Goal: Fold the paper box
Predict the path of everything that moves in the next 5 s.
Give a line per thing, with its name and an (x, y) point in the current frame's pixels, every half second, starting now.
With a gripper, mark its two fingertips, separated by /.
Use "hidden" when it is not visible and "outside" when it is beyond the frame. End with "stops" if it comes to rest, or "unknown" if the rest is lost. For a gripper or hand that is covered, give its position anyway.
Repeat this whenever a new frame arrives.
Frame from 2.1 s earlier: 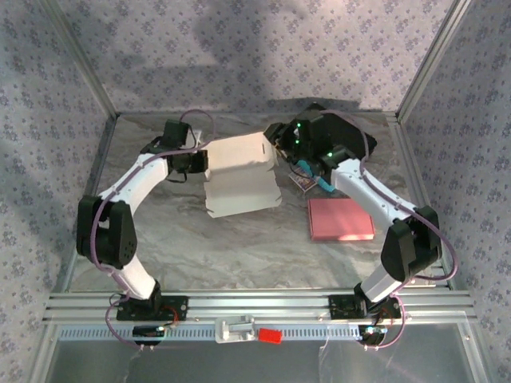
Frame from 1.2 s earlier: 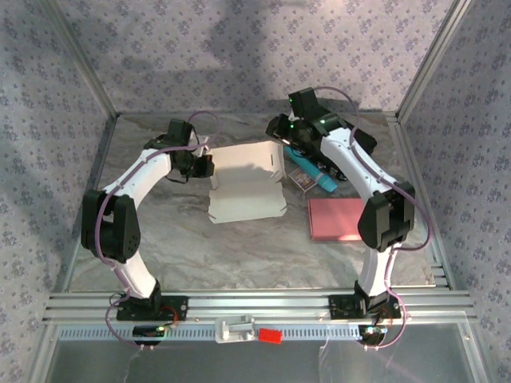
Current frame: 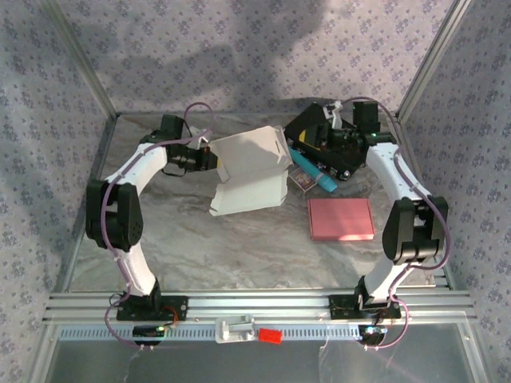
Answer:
robot's right gripper: (300, 138)/(304, 140) (288, 138)/(292, 139) (284, 140)/(289, 141) (280, 140)/(285, 140) (287, 136)/(292, 136) (279, 142)/(284, 141) (272, 140)/(278, 138) (272, 144)/(281, 141) (277, 145)/(283, 143) stops

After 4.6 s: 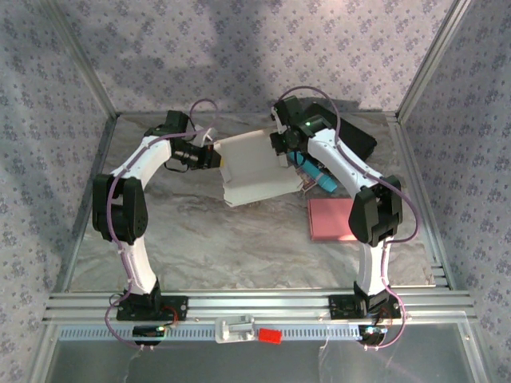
white paper box: (257, 167) (257, 166) (258, 165) (260, 167) (256, 182) (251, 189) (249, 189) (249, 188) (246, 192) (243, 194) (242, 194)
robot's left gripper: (223, 165)/(223, 165) (222, 165)/(223, 165) (222, 164)/(223, 164) (226, 166)/(226, 166) (225, 173)/(226, 173) (222, 186)/(224, 186) (222, 183)/(225, 182) (224, 181)/(224, 181) (218, 184)/(219, 184) stops
robot's right gripper: (280, 145)/(283, 144) (278, 147)/(284, 145) (279, 152)/(285, 150) (288, 151)/(288, 151) (286, 163)/(287, 163) (282, 185)/(282, 185) (281, 187)/(281, 187) (280, 185)/(280, 185) (277, 189)/(278, 189) (275, 191)/(275, 191) (274, 193)/(274, 193)

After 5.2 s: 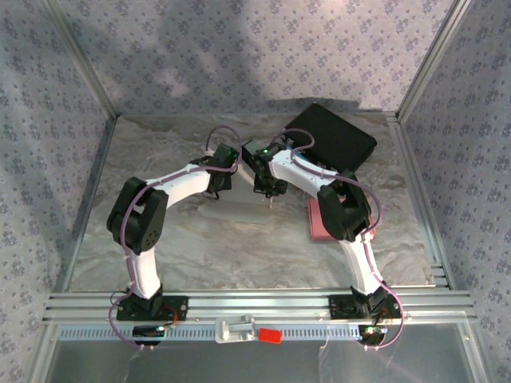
robot's left gripper: (215, 182)/(215, 182) (211, 181)/(223, 180) (202, 166)/(214, 162) (175, 203)/(184, 198) (197, 217)/(205, 212) (200, 208)/(207, 203) (202, 204)/(209, 199) (199, 198)/(207, 193) (179, 196)/(188, 191) (181, 216)/(191, 212) (185, 210)/(197, 206)
robot's right gripper: (274, 193)/(274, 193) (279, 195)/(279, 195) (279, 197)/(280, 197) (267, 218)/(267, 218) (251, 225)/(259, 234) (242, 179)/(258, 186) (207, 188)/(221, 183) (214, 188)/(214, 188) (233, 169)/(233, 169) (240, 161)/(241, 164) (252, 140)/(261, 147)

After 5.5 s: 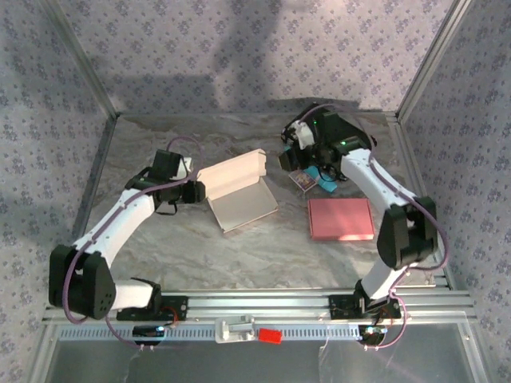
white paper box: (237, 191) (237, 191) (237, 191) (234, 188) (232, 185) (231, 184) (230, 178) (229, 173) (231, 164) (232, 159) (232, 158)
robot's left gripper: (189, 194)/(202, 193) (190, 190)/(202, 190) (194, 189)/(202, 188) (199, 184)/(202, 184) (181, 174)/(192, 173) (193, 169)/(200, 169) (197, 170)/(197, 170) (196, 161)/(196, 161) (199, 148)/(200, 148) (203, 143)/(204, 143) (204, 153)/(204, 153)
robot's right gripper: (280, 162)/(291, 157) (265, 166)/(273, 160) (260, 164)/(263, 161) (260, 161)/(260, 161) (259, 161)/(260, 161) (260, 161)/(260, 161) (260, 160)/(260, 160) (256, 149)/(256, 149) (256, 140)/(257, 140) (258, 139)/(258, 139) (258, 147)/(258, 147)

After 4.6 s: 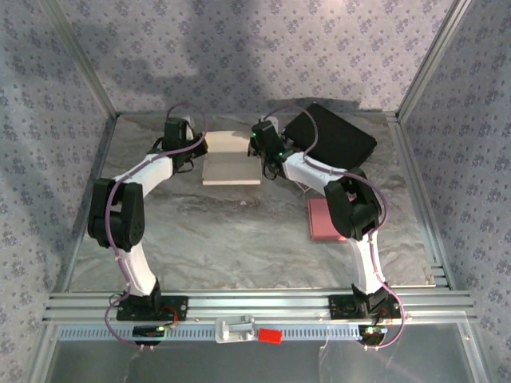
white paper box: (232, 159) (232, 160) (235, 168) (237, 171) (237, 172) (238, 179) (238, 183) stops
robot's left gripper: (204, 144)/(204, 144) (205, 154)/(205, 154) (208, 161)/(209, 161) (211, 164)/(211, 164) (211, 165)/(212, 165) (212, 165)/(212, 165) (213, 197)/(218, 195) (206, 192)/(215, 187) (192, 145)/(205, 142) (214, 166)/(225, 164) (213, 176)/(221, 174)
robot's right gripper: (258, 142)/(259, 142) (258, 148)/(259, 148) (251, 162)/(264, 167) (266, 146)/(276, 158) (273, 158)/(281, 169) (266, 159)/(271, 167) (264, 184)/(268, 189) stops

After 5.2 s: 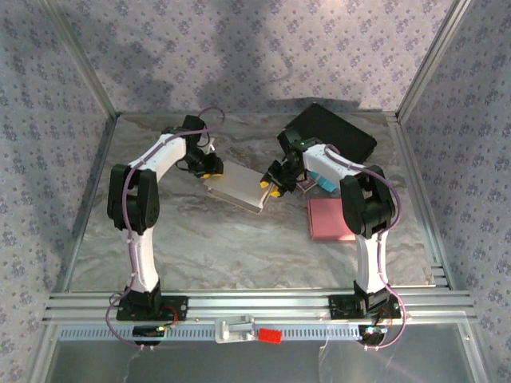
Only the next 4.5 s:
white paper box: (239, 187) (240, 192) (242, 198) (244, 203) (246, 203) (247, 204) (248, 205) (247, 206) (242, 204) (238, 202)
robot's left gripper: (213, 176)/(221, 175) (215, 189)/(221, 187) (216, 201)/(222, 199) (212, 206)/(221, 204) (214, 205)/(223, 203) (218, 203)/(222, 202) (220, 209)/(221, 209) (217, 212)/(217, 212) (211, 214)/(211, 214) (209, 214)/(211, 212)
robot's right gripper: (264, 187)/(271, 193) (266, 193)/(271, 198) (270, 198)/(274, 200) (270, 198)/(277, 201) (268, 202)/(279, 205) (272, 201)/(276, 202) (271, 203)/(282, 207) (266, 191)/(280, 196) (262, 191)/(275, 197) (246, 186)/(255, 193)

